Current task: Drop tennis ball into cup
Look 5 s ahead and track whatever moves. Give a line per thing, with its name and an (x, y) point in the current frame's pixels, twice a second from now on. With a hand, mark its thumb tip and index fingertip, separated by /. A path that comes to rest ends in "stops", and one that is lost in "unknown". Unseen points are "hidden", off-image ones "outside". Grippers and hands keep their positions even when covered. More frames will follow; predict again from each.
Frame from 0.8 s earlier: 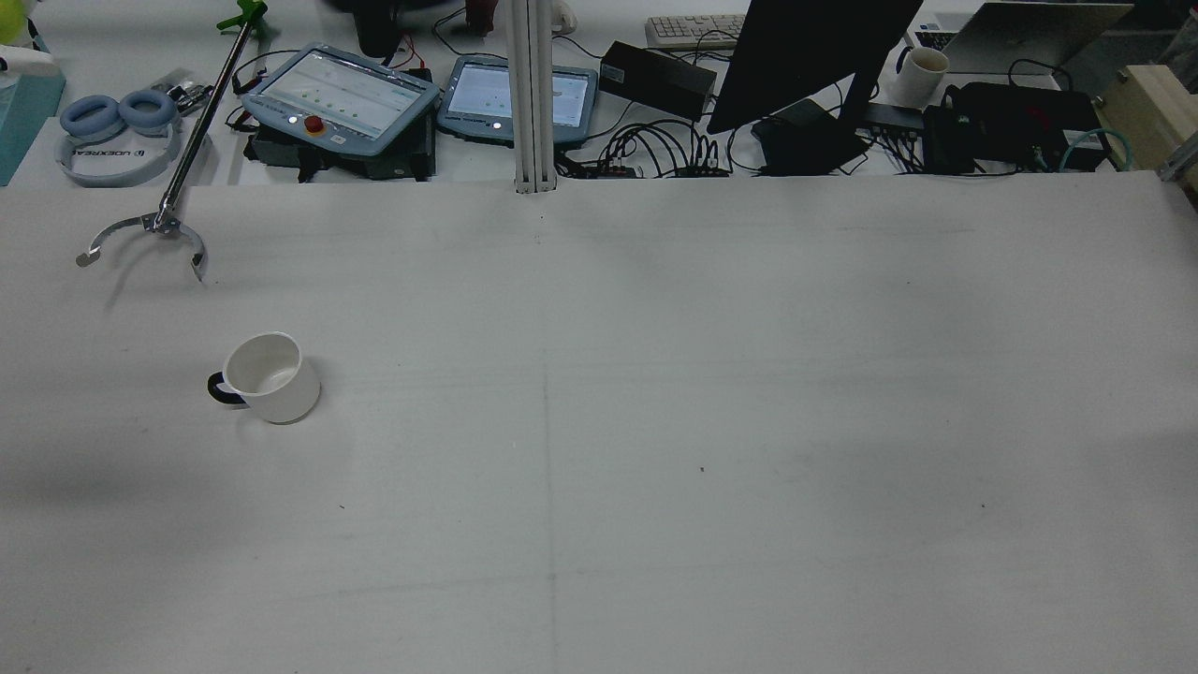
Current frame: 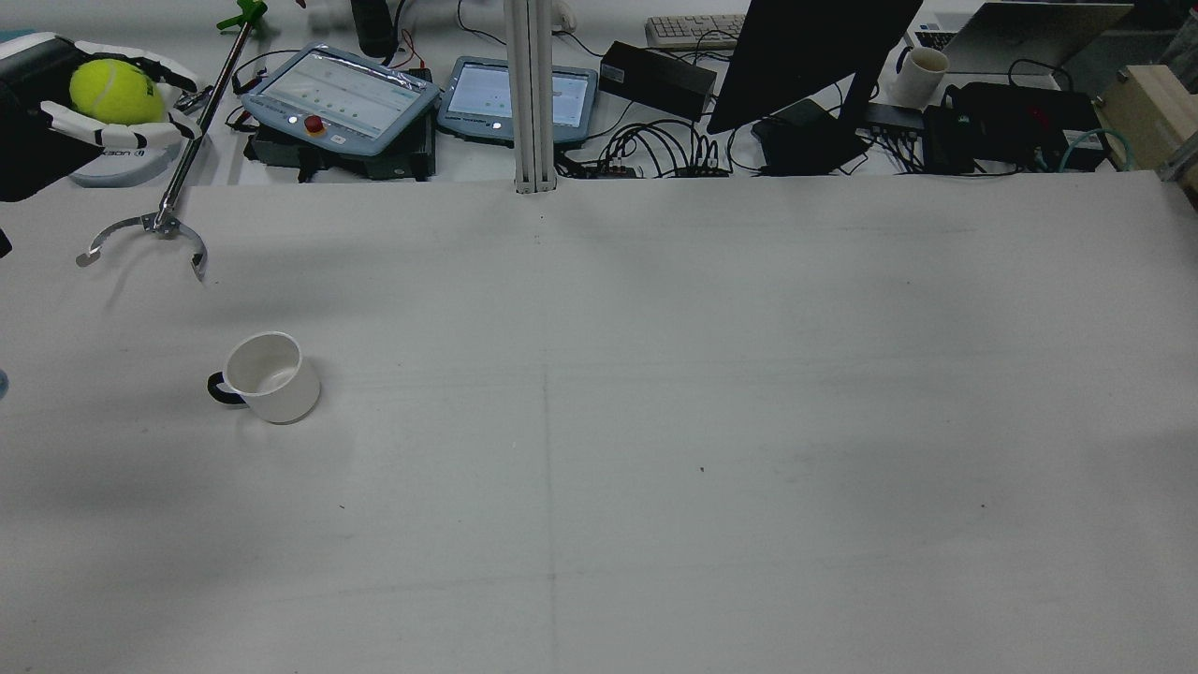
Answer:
yellow tennis ball: (116, 96) (149, 140) (181, 184) (209, 225) (213, 248) (211, 264) (203, 272) (249, 337) (269, 374) stops
five-fingered robot hand: (178, 135)/(200, 86) (204, 174)/(224, 127) (230, 213)/(248, 168) (251, 249)/(269, 206) (255, 271)/(278, 229) (245, 303)/(286, 220) (231, 325)/(285, 210) (234, 325)/(274, 204) (247, 310)/(277, 195) (258, 220)/(276, 92) (217, 153)/(219, 27)

